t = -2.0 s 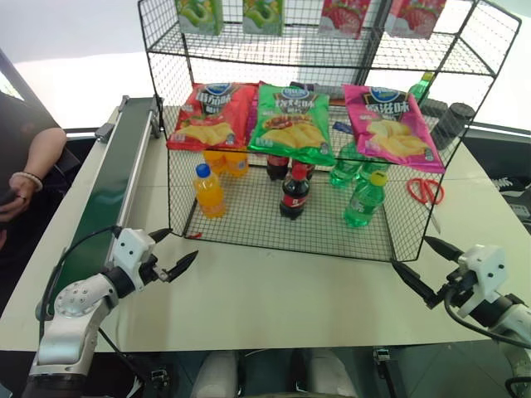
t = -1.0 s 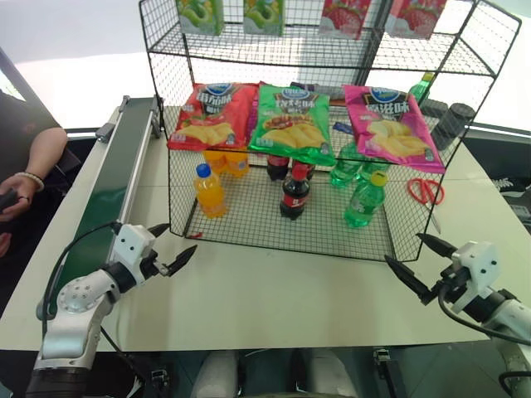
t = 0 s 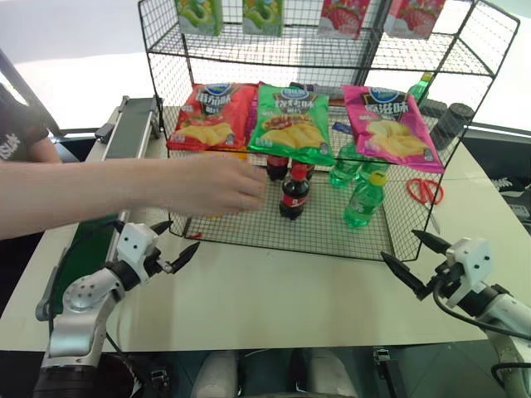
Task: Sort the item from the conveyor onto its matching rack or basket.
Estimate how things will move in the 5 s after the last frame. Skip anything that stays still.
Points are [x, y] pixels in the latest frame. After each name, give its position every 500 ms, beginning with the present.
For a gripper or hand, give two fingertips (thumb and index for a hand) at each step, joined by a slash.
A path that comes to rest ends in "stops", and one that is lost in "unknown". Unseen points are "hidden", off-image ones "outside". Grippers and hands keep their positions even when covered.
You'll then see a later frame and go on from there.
green soda bottle with yellow cap: [365, 201] [321, 197] [278, 194] [92, 120] [101, 85] [120, 89] [116, 103] [109, 117] [102, 133] [94, 150] [84, 171]
left gripper: [173, 221]/[200, 241] [173, 224]/[200, 244] [172, 227]/[199, 247] [171, 227]/[199, 247] [170, 222]/[197, 242] [169, 218]/[197, 237] [129, 220]/[162, 230] [62, 224]/[103, 219] [65, 226]/[105, 218] [54, 225]/[95, 215] [60, 226]/[102, 217]
right gripper: [381, 251]/[412, 230] [379, 253]/[409, 231] [377, 254]/[407, 232] [376, 254]/[405, 232] [372, 250]/[401, 227] [371, 251]/[399, 230] [337, 260]/[361, 232] [280, 273]/[299, 236] [270, 282]/[286, 242] [269, 284]/[284, 244] [265, 287]/[279, 246]
hand on the left: [256, 184]/[266, 176] [254, 174]/[269, 164] [252, 163]/[273, 152] [72, 85]/[93, 73] [89, 62]/[102, 55] [78, 66]/[91, 50] outside outside outside outside outside

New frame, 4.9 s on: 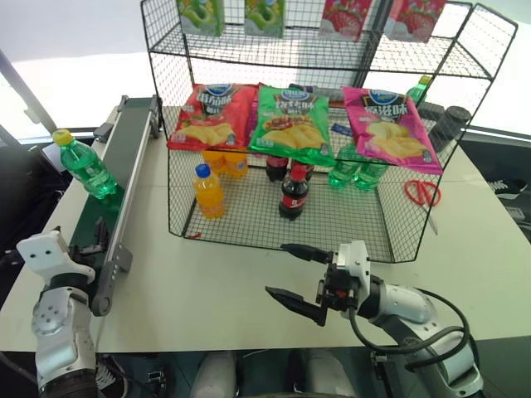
green soda bottle with yellow cap: [86, 166] [75, 191] [67, 211] [76, 194] [207, 212] [285, 230] [295, 235] [350, 219] [373, 210] [370, 204] [368, 202]
left gripper: [60, 226]/[101, 216] [61, 226]/[104, 219] [60, 227]/[97, 218] [70, 208]/[109, 203] [196, 219]/[224, 234] [277, 228]/[291, 258] [286, 231]/[300, 262] [274, 217]/[292, 249] [274, 210]/[294, 243] [278, 211]/[299, 244] [273, 207]/[294, 237]
right gripper: [265, 287]/[280, 246] [264, 288]/[279, 246] [265, 294]/[279, 251] [270, 293]/[284, 250] [275, 264]/[292, 227] [269, 246]/[295, 213] [272, 246]/[302, 220] [328, 221]/[359, 210] [354, 206]/[386, 203] [354, 198]/[385, 197] [354, 209]/[390, 202]

